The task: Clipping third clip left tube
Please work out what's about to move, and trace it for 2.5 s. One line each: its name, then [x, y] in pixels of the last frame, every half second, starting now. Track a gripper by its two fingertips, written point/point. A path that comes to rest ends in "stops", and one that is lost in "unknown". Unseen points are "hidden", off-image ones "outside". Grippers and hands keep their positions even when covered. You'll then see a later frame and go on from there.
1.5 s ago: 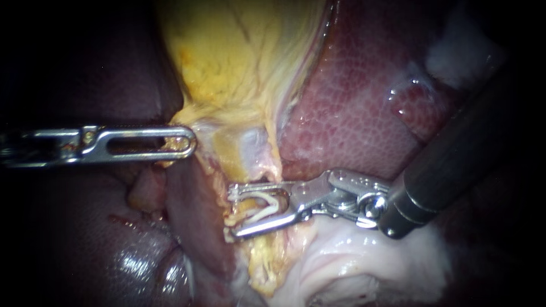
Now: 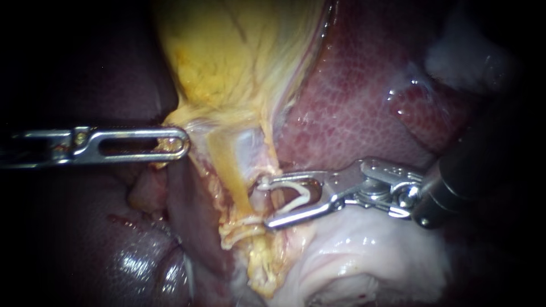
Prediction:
white surgical clip: [286, 198] [259, 207] [245, 219] [240, 207] [235, 196] [233, 198]
right gripper: [258, 181]/[265, 224] [234, 189]/[235, 234] [218, 205]/[224, 246] [212, 193]/[219, 233] [206, 181]/[214, 220] [205, 189]/[209, 211]

